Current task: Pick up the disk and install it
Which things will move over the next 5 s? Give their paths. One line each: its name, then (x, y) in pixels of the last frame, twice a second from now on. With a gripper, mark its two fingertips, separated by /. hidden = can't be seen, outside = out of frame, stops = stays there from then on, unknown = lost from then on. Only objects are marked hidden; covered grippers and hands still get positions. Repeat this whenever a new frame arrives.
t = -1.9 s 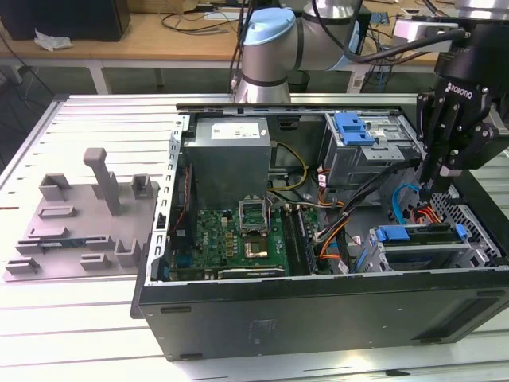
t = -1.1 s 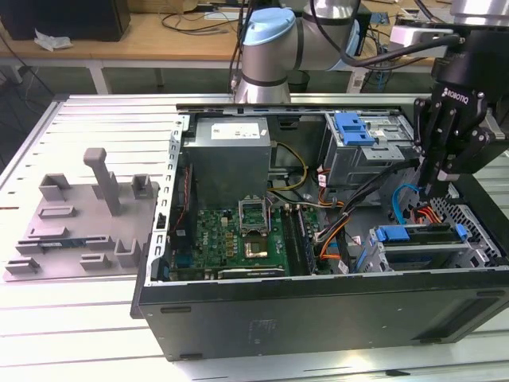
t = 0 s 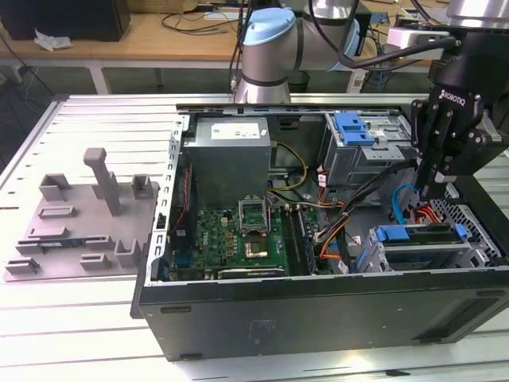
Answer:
gripper: (422, 188)/(431, 197) (423, 189)/(432, 198) (423, 189)/(432, 198) (426, 193)/(428, 195) (426, 193)/(428, 195) (426, 194)/(429, 197) (428, 198)/(431, 201) (430, 202)/(433, 205) (433, 207)/(436, 210) stops

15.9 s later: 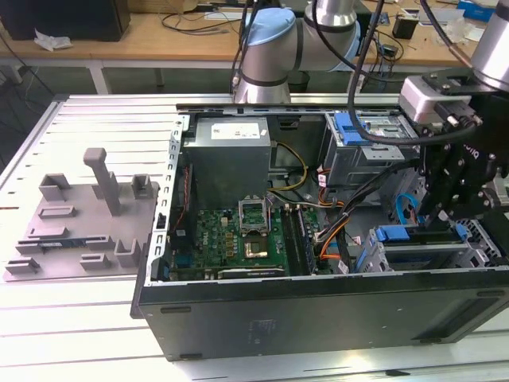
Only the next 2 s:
gripper: (426, 213)/(434, 225) (432, 206)/(440, 218) (436, 203)/(445, 215) (430, 207)/(430, 207) (424, 206)/(424, 207)

